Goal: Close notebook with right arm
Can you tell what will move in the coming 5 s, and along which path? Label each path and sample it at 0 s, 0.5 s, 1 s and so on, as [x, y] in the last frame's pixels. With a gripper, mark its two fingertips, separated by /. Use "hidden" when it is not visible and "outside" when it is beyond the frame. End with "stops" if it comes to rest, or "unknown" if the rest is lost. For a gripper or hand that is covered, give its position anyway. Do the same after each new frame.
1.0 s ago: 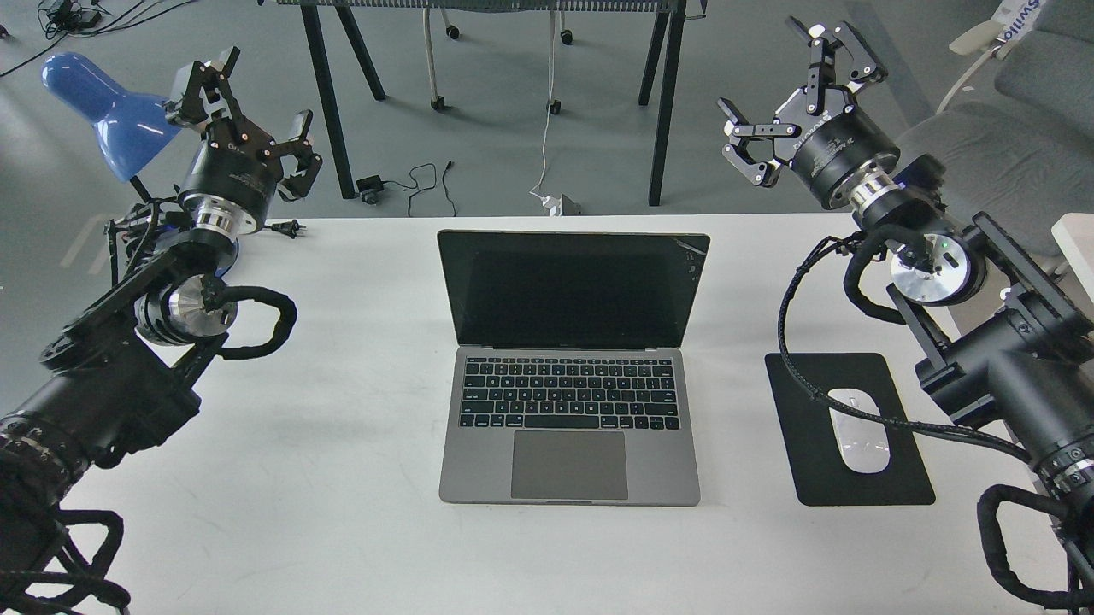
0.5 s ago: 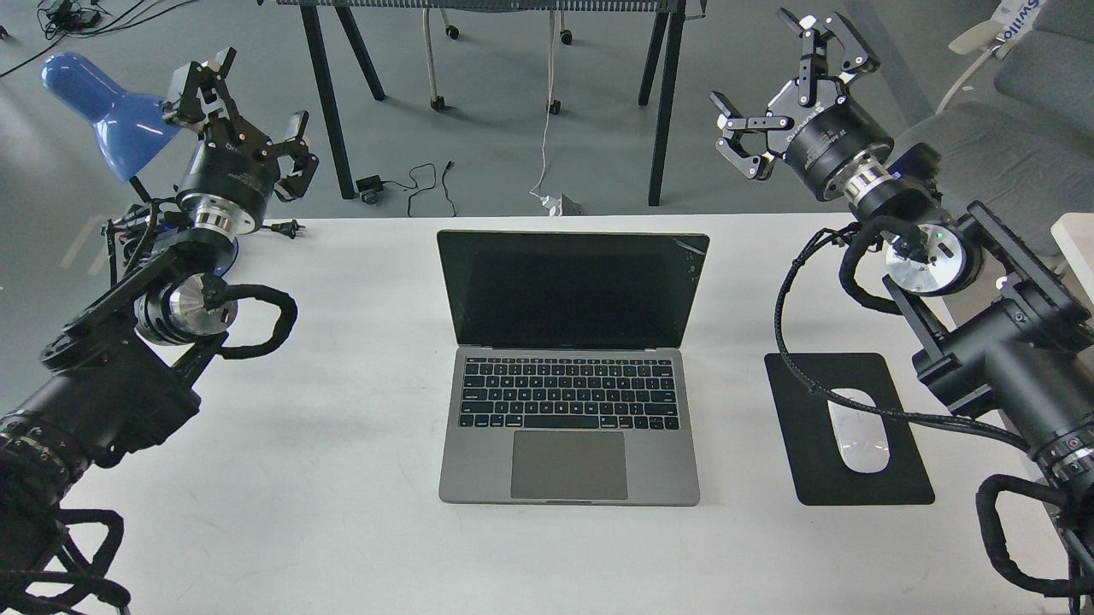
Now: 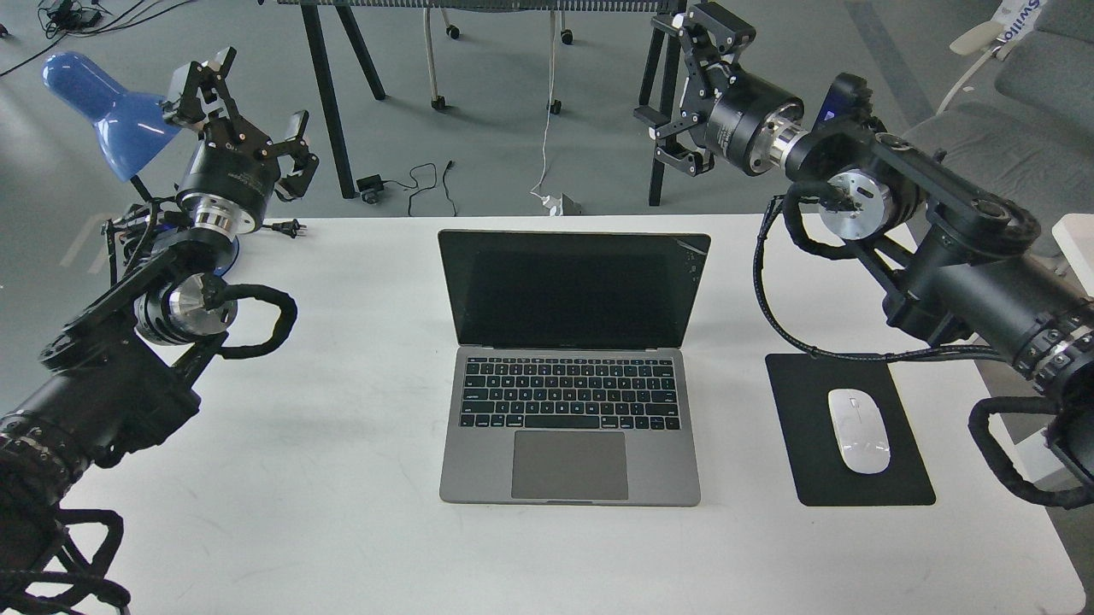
grey laptop: [571, 367] [571, 367] [571, 367] [571, 371] [571, 388] [571, 407] [571, 422] stops
robot's right gripper: [655, 21]/[638, 106] [599, 69]/[610, 144] [588, 114]/[615, 176] [582, 144]/[614, 200] [555, 175]/[591, 229] [521, 210]/[560, 263] [510, 296]/[555, 339] [525, 350]/[574, 387] [541, 391]/[592, 425] [545, 422]/[595, 454] [524, 301]/[564, 347]

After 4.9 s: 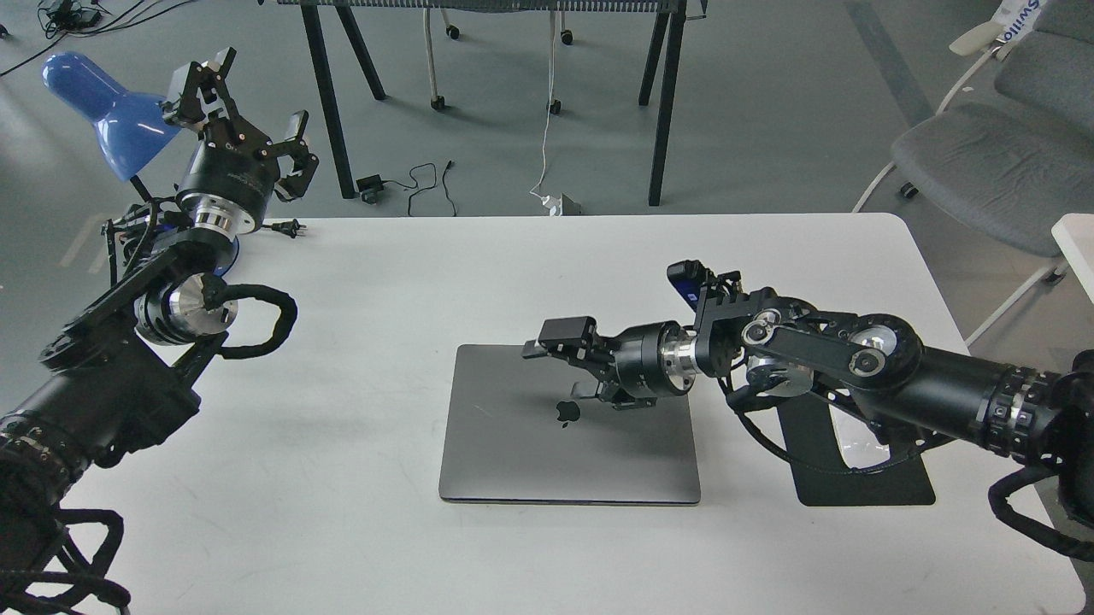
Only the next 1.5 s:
robot's right gripper: [527, 357]/[572, 396] [621, 52]/[620, 132] outside/[713, 41] [803, 9]/[725, 75]

